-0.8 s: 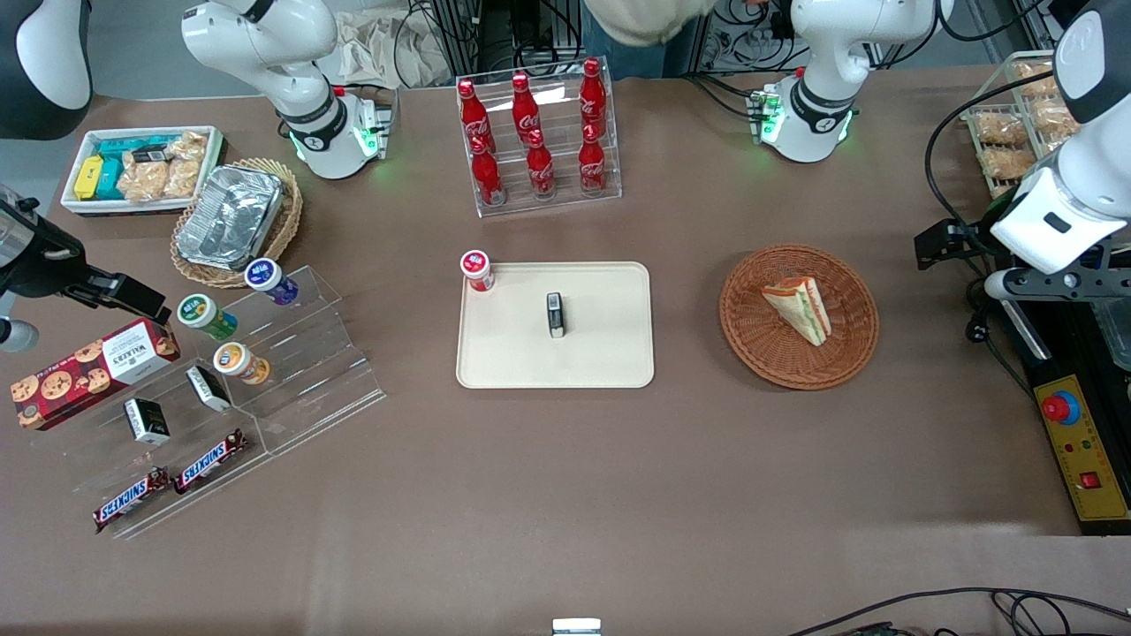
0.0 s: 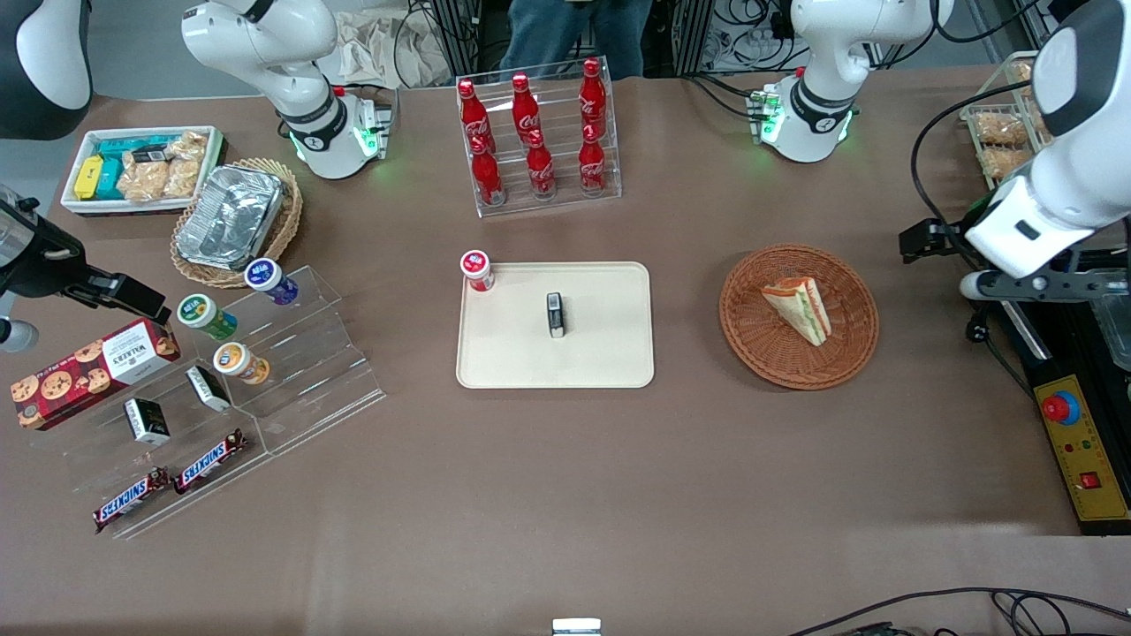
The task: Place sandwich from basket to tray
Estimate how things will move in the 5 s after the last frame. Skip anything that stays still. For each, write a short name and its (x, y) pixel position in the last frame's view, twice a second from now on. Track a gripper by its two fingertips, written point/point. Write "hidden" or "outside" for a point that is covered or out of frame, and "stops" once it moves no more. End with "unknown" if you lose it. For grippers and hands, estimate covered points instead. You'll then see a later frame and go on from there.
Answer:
wrapped triangular sandwich: (799, 309) (799, 309) (799, 309) (799, 309) (799, 309) (799, 310) (799, 311) (802, 313) (842, 306) (864, 303) (825, 300)
gripper: (907, 258)/(974, 259) (862, 267)/(919, 265) (824, 269)/(875, 262) (806, 292)/(850, 275) (795, 305)/(833, 283) (784, 307)/(819, 285) (785, 308)/(809, 292) (797, 304)/(804, 300) (830, 295)/(837, 291) (863, 289)/(871, 285) (837, 284)/(845, 280)

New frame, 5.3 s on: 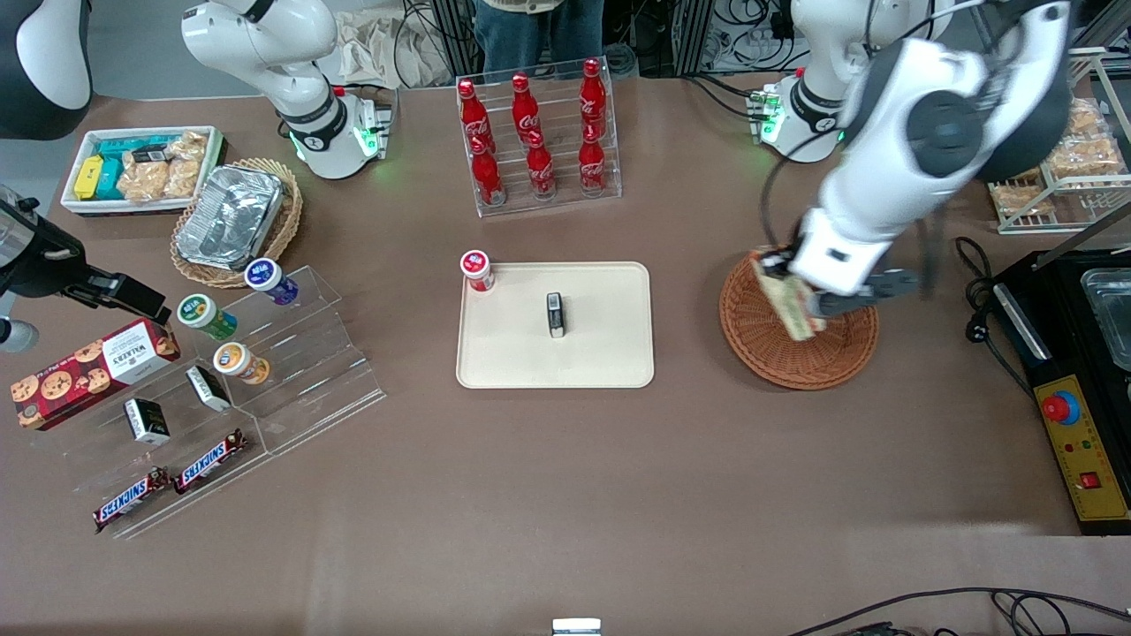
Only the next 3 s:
wrapped triangular sandwich: (786, 297) (714, 307) (665, 320) (634, 332) (631, 333) stops
gripper: (783, 277)/(791, 274) (702, 275)/(711, 273) (650, 298)/(658, 298) (625, 311)/(633, 311) (619, 317)/(627, 317) (633, 319)/(675, 320) (735, 300)/(791, 295)

